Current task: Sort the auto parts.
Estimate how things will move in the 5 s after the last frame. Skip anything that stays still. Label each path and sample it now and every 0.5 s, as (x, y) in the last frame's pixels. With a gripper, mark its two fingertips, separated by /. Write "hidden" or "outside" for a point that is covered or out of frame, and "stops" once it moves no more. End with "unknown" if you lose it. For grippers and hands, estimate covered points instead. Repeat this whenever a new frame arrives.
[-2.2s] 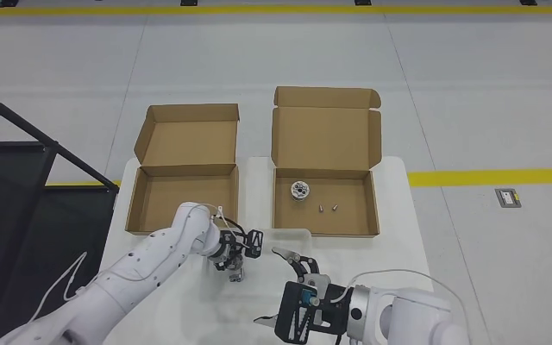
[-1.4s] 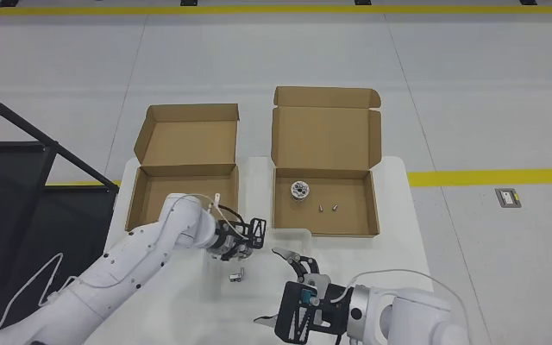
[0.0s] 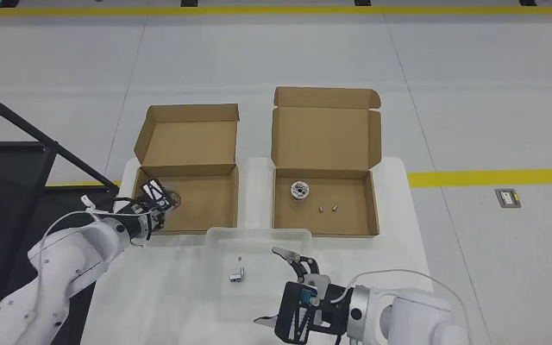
robot's left gripper: (167, 197)/(172, 204) (160, 196)/(165, 202) (165, 201)/(168, 207) (173, 202)/(177, 208) (168, 195)/(182, 214) (173, 168)/(187, 194) (205, 183)/(213, 215) (220, 240)/(216, 291) (215, 237)/(212, 296) (228, 244)/(221, 292) (237, 258)/(230, 293)

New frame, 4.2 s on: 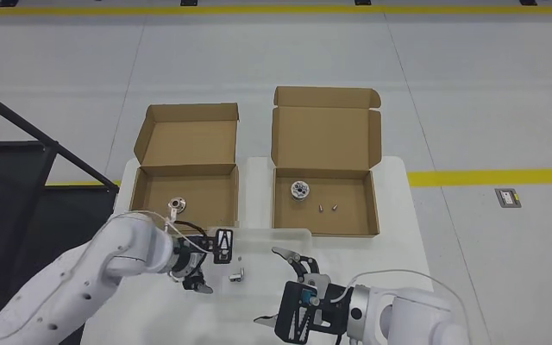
small metal bracket: (237, 275) (237, 275) (237, 275) (237, 275) (237, 275) (238, 274) (240, 267) (234, 238) (201, 210) stops
robot's left gripper: (215, 239)/(209, 297) (234, 250)/(227, 291) (235, 264)/(231, 290) (234, 266)/(230, 290) (234, 271)/(232, 290) (234, 275)/(233, 285) (235, 269)/(235, 271) (229, 240)/(229, 242) (197, 213)/(198, 214) (191, 215)/(192, 217) (197, 216)/(198, 218)

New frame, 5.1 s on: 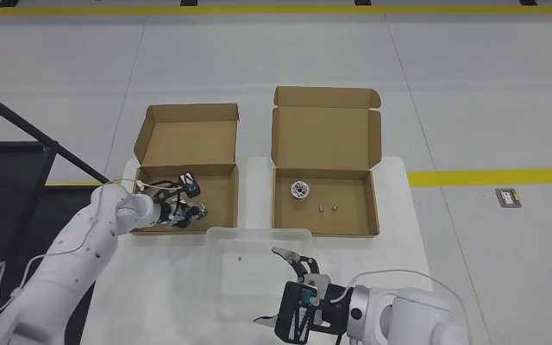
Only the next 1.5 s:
small metal bracket: (202, 211) (204, 227) stops
robot's left gripper: (198, 215)/(198, 216) (195, 206)/(203, 219) (197, 193)/(204, 207) (197, 186)/(206, 203)

